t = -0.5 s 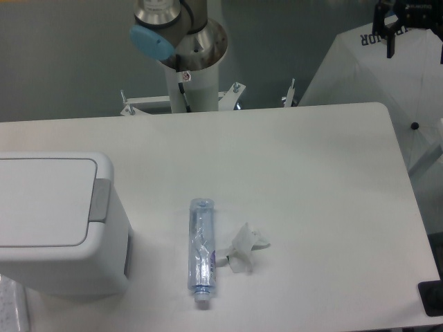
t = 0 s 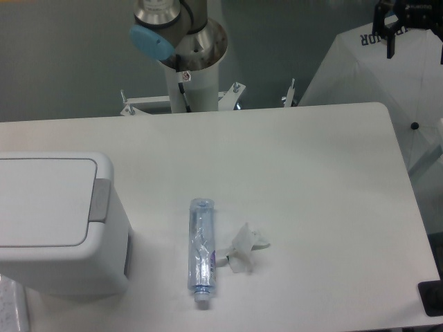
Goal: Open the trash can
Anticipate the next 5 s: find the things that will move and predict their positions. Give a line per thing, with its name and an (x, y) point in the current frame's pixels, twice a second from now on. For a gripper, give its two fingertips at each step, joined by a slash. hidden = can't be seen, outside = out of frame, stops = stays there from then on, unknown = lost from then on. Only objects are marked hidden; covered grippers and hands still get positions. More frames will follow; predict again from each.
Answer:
black two-finger gripper: (390, 57)/(442, 64) (353, 85)/(406, 89) (315, 112)/(370, 114) (272, 143)/(328, 144) (206, 190)/(263, 189) (166, 191)/(224, 192) (134, 201)/(193, 204) (117, 206)/(176, 210) (110, 207)/(169, 212) (109, 207)/(167, 213) (107, 208)/(165, 214)

